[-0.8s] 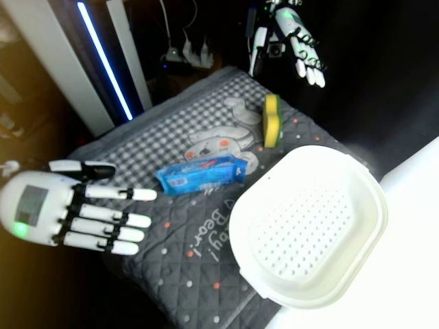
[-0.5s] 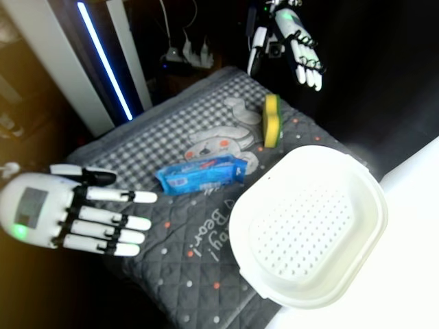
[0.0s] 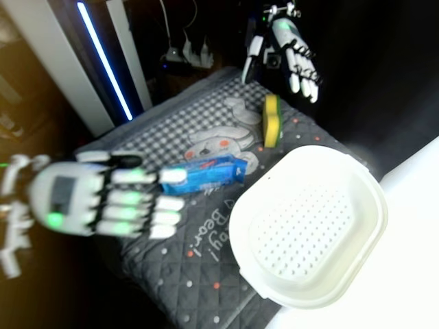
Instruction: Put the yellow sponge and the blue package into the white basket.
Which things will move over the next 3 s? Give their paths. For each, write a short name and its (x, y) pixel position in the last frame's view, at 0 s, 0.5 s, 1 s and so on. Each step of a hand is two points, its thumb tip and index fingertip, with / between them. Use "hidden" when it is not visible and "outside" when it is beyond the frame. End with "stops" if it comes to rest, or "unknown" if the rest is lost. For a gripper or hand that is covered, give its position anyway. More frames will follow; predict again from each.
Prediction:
yellow sponge: (272, 121) (272, 121) (270, 121) (258, 113) (286, 110) (305, 140) (320, 173)
blue package: (202, 174) (202, 174) (201, 172) (189, 171) (216, 167) (259, 195) (286, 231)
left robot hand: (141, 161)/(185, 175) (167, 155)/(213, 164) (182, 158)/(226, 167) (181, 159)/(213, 168) (209, 155)/(242, 164) (254, 180)/(290, 196) (256, 155)/(329, 174)
right robot hand: (244, 84)/(295, 92) (239, 98)/(286, 117) (240, 110)/(280, 133) (245, 101)/(254, 118) (275, 94)/(283, 106) (291, 135)/(305, 154) (270, 139)/(340, 160)

